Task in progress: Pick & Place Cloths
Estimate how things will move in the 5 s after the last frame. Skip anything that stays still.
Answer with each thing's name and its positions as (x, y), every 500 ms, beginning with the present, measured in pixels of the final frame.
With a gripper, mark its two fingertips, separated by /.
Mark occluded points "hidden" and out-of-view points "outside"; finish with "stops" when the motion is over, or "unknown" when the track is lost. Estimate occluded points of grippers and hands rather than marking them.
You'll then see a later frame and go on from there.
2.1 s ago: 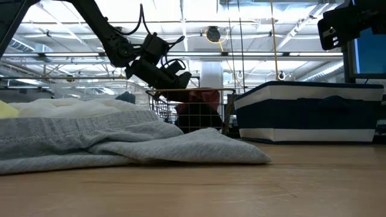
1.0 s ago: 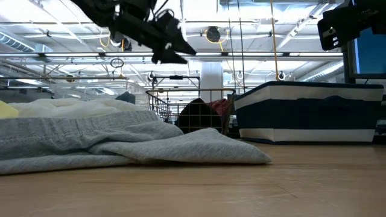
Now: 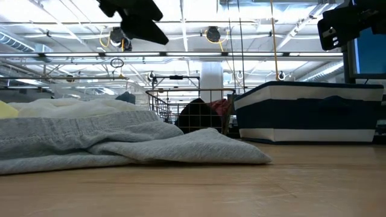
grey garment: (112, 143) (112, 143) (112, 143) (128, 126) (144, 109) (160, 92) (130, 36) (129, 6) (173, 14) (195, 25) (184, 41)
robot's left gripper: (167, 42)/(160, 20) (151, 60)/(137, 35) (139, 129)/(127, 128) (133, 166)/(119, 175) (122, 166)/(118, 166) (138, 68)/(136, 67) outside outside outside (197, 7)/(197, 7) (189, 23)/(189, 23)
robot's right gripper: (353, 10)/(325, 26) (352, 6)/(325, 24) (352, 4)/(325, 22) (353, 4)/(325, 22) (353, 4)/(325, 22) outside/(324, 17) stops

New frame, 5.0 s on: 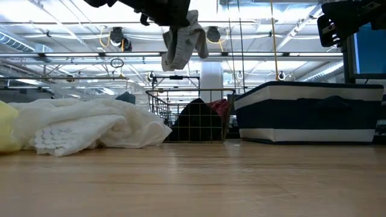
grey garment: (184, 41) (182, 44) (181, 46) (182, 54) (185, 80) (184, 105) (182, 117) stops
robot's left gripper: (189, 23)/(189, 23) (187, 25)/(188, 25) (184, 33)/(184, 33) (186, 36)/(186, 36) (193, 65)/(193, 65) (192, 96)/(192, 96) (192, 109)/(193, 109) (192, 110)/(193, 110) (188, 107)/(198, 105) (186, 69)/(199, 62) (169, 50)/(176, 41)

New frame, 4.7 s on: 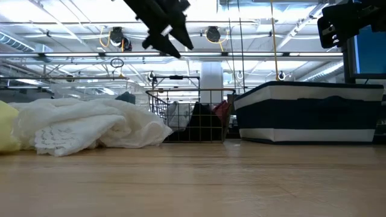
white lace-trimmed cloth: (87, 125) (87, 125) (87, 125) (87, 125) (87, 125) (87, 125) (87, 127) (94, 127) (104, 126) (115, 126) (145, 113)
robot's left gripper: (182, 57)/(193, 49) (157, 47)/(160, 38) (112, 51)/(111, 41) (91, 75)/(87, 74) (85, 84)/(75, 90) (85, 85)/(72, 90) (84, 104)/(69, 112) (87, 140)/(78, 151) (90, 147)/(89, 148) (110, 130)/(110, 130) (141, 81)/(141, 80)
robot's right gripper: (352, 5)/(324, 22) (352, 5)/(324, 23) (352, 5)/(324, 23) (352, 5)/(324, 23) (352, 5)/(324, 23) (353, 5)/(325, 23) (353, 5)/(325, 22) (352, 4)/(324, 22) (352, 2)/(324, 20) outside/(323, 15) outside/(323, 5)

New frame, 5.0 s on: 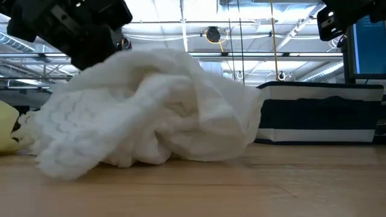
white lace-trimmed cloth: (145, 113) (142, 81) (163, 57) (196, 25) (205, 23) (204, 27) (205, 24) (198, 24) (190, 24) (191, 23) (214, 12)
robot's left gripper: (141, 81)/(141, 80) (160, 3)/(160, 2) outside outside outside outside outside outside outside outside outside
robot's right gripper: outside/(323, 5) outside outside outside outside outside outside outside outside outside outside

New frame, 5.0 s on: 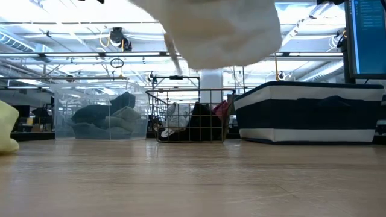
white lace-trimmed cloth: (214, 12) (204, 12) (216, 7) (245, 21) (274, 35) (278, 51) (284, 65) (281, 81) hidden hidden hidden
robot's left gripper: outside outside (148, 2)/outside (149, 16)/outside stops
robot's right gripper: outside outside outside outside (270, 10)/(271, 9) (276, 32)/(277, 31) (281, 45)/(282, 44) (281, 74)/(282, 73) (293, 100)/(294, 100) (299, 120)/(299, 120) (299, 124)/(301, 122)

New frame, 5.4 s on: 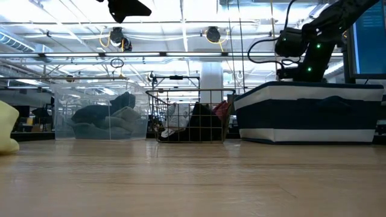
yellow cloth: (5, 128) (5, 128) (5, 128) (5, 128) (5, 128) (5, 128) (5, 128) (5, 128) (6, 128) (6, 128) (48, 110)
robot's left gripper: (151, 14)/outside (151, 13)/outside (133, 20)/outside (72, 75)/(69, 58) outside/(0, 77) outside outside outside outside outside (30, 113)/(30, 112)
robot's right gripper: (296, 119)/(302, 115) (297, 109)/(306, 105) (294, 91)/(303, 91) (282, 63)/(287, 71) (280, 53)/(283, 63) stops

